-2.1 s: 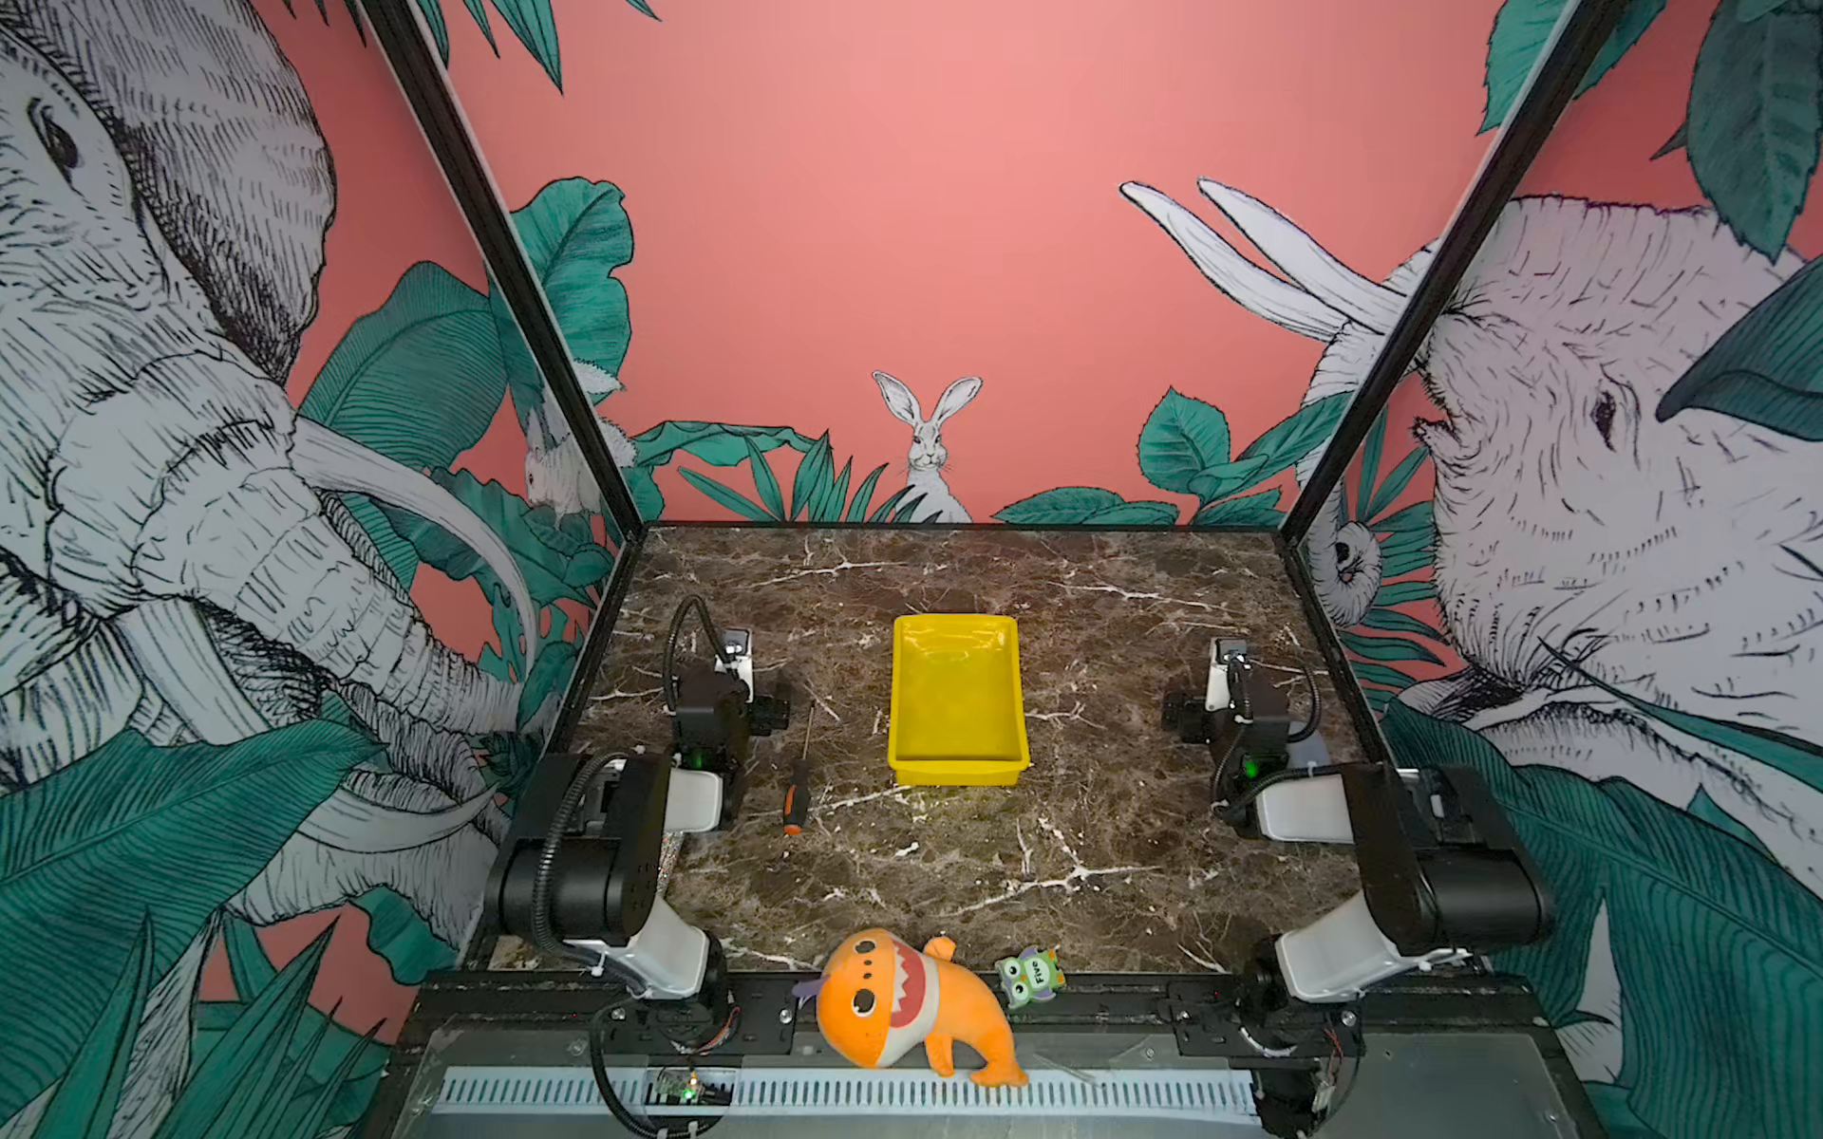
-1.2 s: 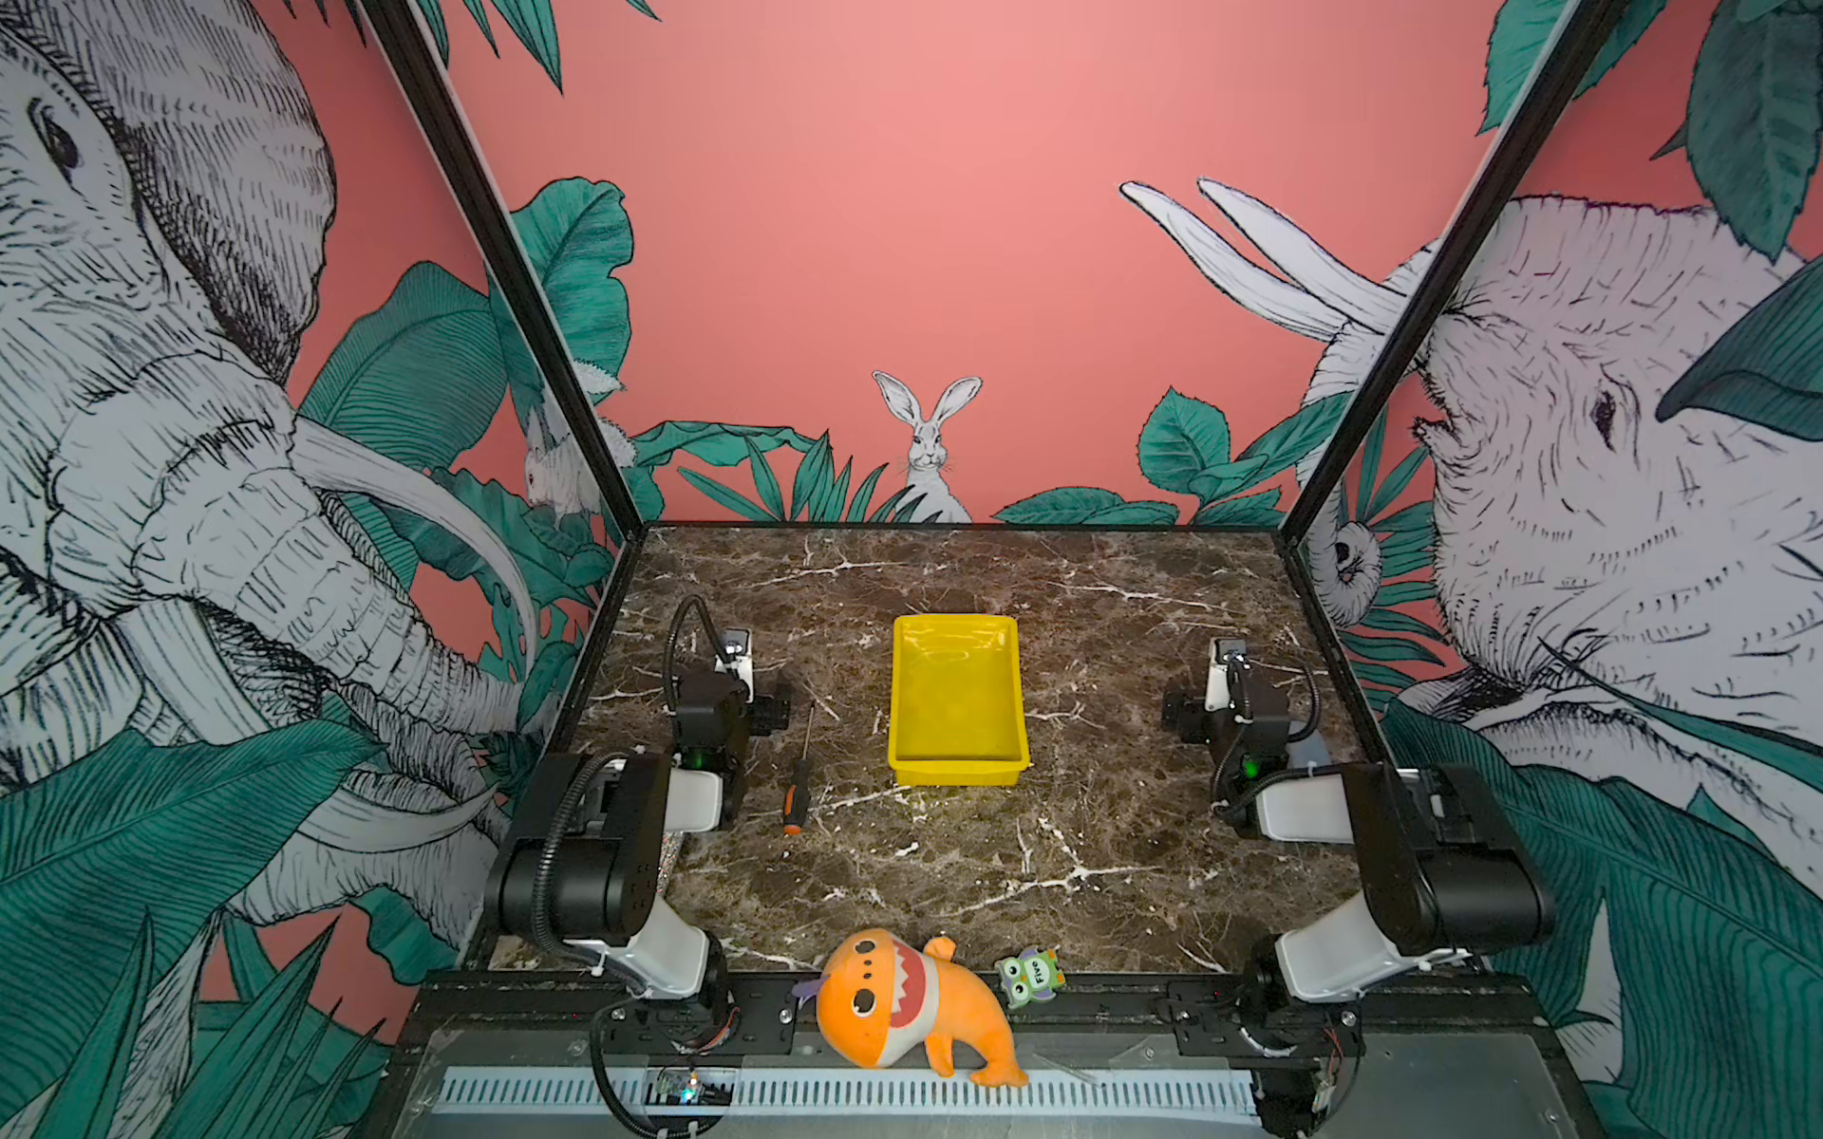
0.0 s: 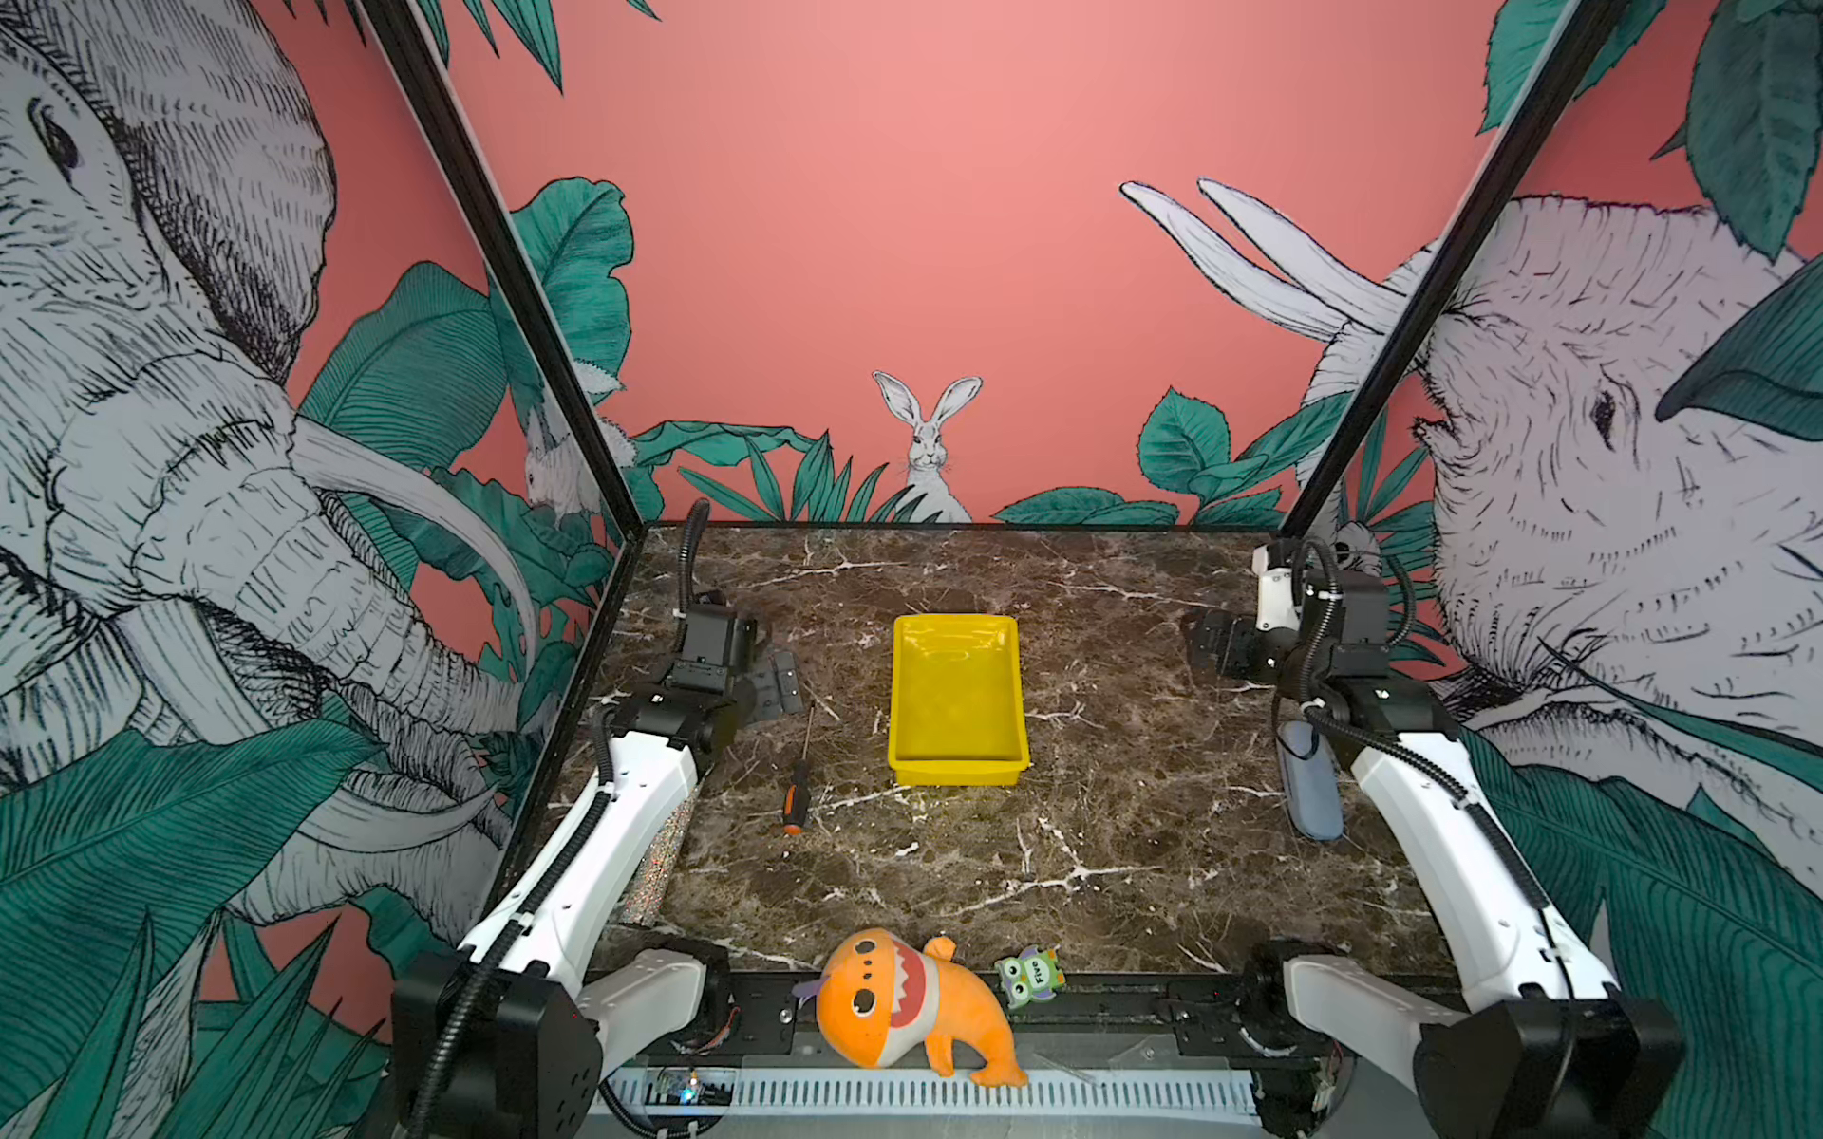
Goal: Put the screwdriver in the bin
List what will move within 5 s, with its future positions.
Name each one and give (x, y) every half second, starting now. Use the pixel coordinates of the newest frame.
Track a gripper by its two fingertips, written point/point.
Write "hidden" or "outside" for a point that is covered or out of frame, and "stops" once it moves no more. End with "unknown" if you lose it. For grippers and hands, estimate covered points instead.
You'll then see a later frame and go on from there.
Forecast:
black and orange screwdriver: (798, 786) (798, 786) (797, 786) (795, 786) (810, 753) (832, 707) (903, 689) (957, 716) stops
left gripper: (769, 683)/(803, 683) (785, 764)/(823, 764) (778, 800)/(815, 800) (783, 800)/(805, 800) (800, 766)/(820, 766) (823, 719)/(843, 719) (891, 701)/(911, 703) (942, 730)/(962, 736) (940, 734)/(962, 741) (947, 724)/(982, 735) (955, 665)/(992, 676)
right gripper: (1182, 629)/(1211, 626) (1184, 707)/(1213, 704) (1189, 755)/(1217, 752) (1193, 757)/(1221, 754) (1194, 757)/(1223, 755) (1196, 757)/(1224, 755) (1196, 757)/(1225, 755) (1196, 757)/(1225, 755) (1196, 757)/(1224, 754) (1194, 754)/(1222, 752) (1196, 740)/(1224, 740)

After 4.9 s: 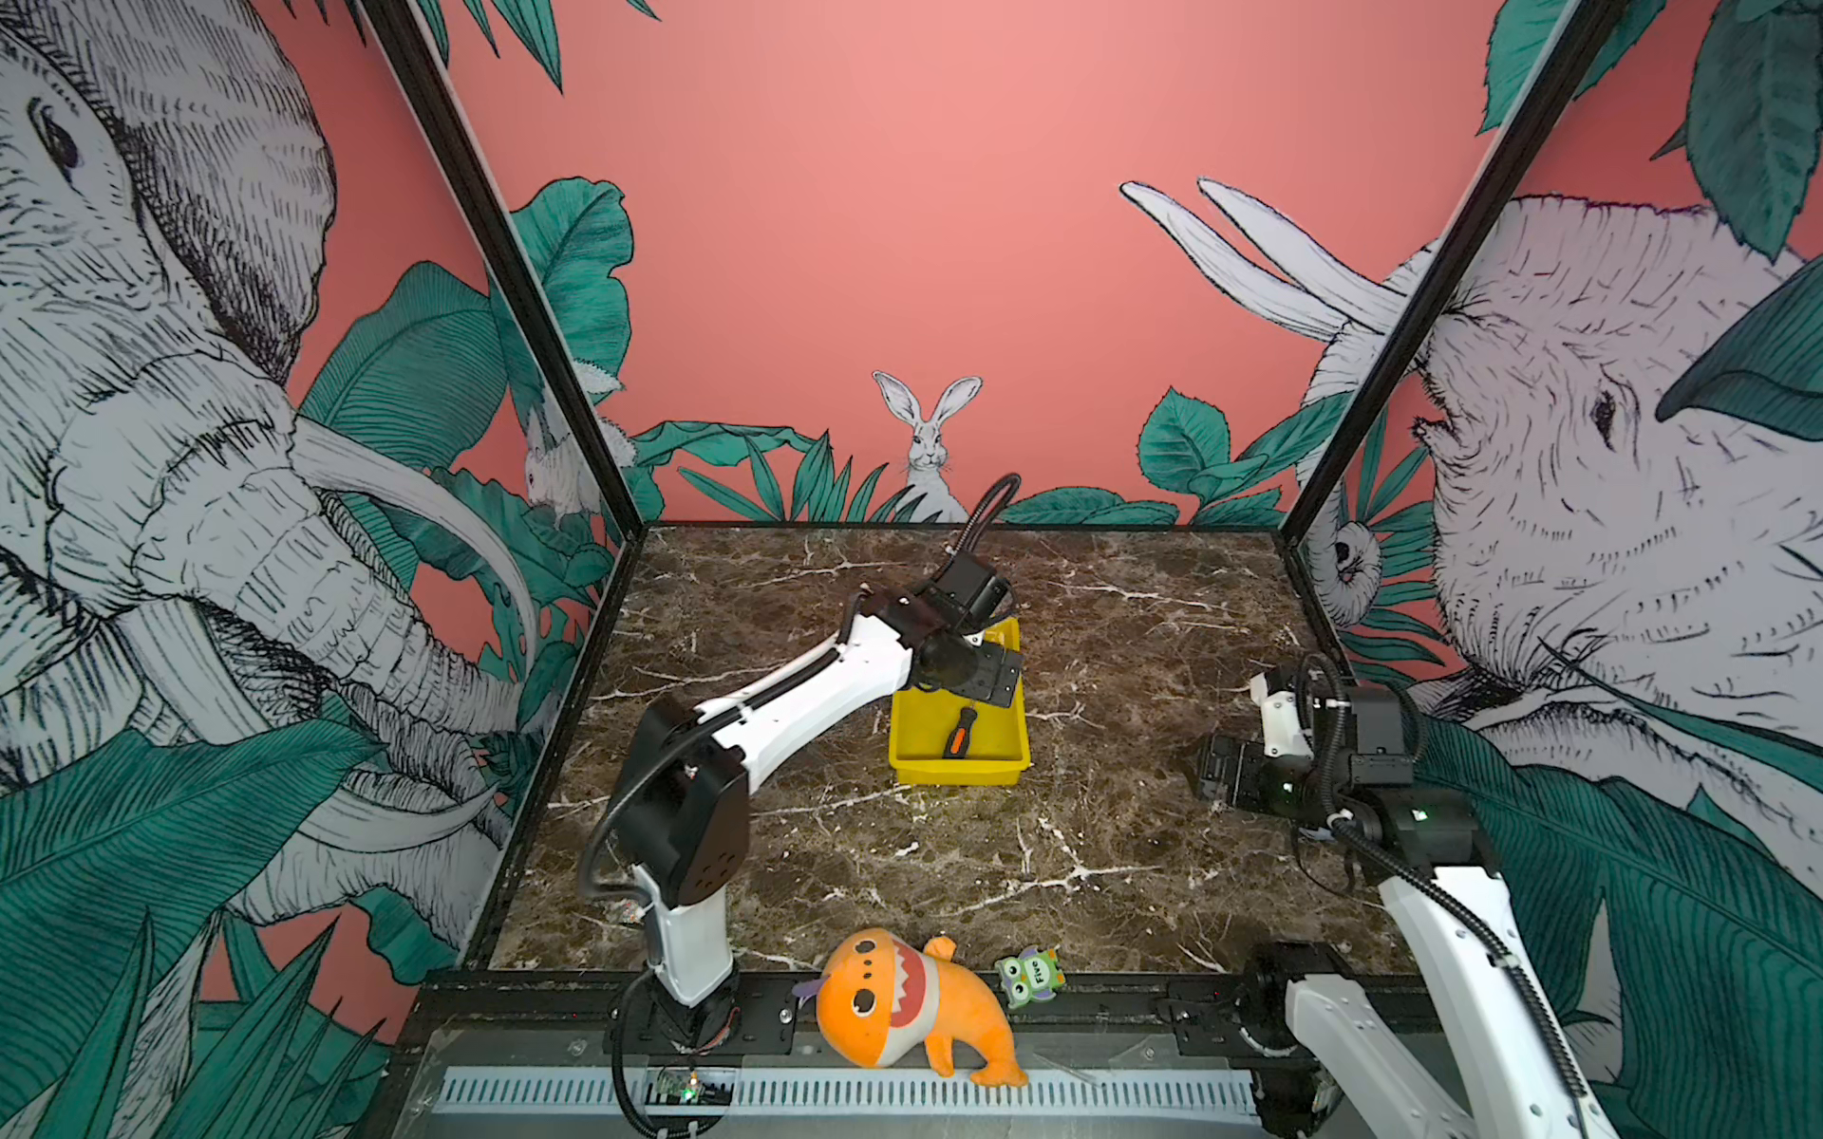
left gripper: (974, 672)/(1011, 683) (832, 618)/(863, 624) (761, 661)/(789, 663) (743, 666)/(769, 666) (729, 671)/(752, 669) (735, 672)/(758, 669) (747, 684)/(770, 681) stops
right gripper: (1194, 752)/(1222, 752) (1211, 666)/(1239, 666) (1188, 689)/(1213, 689) (1191, 700)/(1216, 700) (1183, 700)/(1207, 700) (1164, 705)/(1187, 705) stops

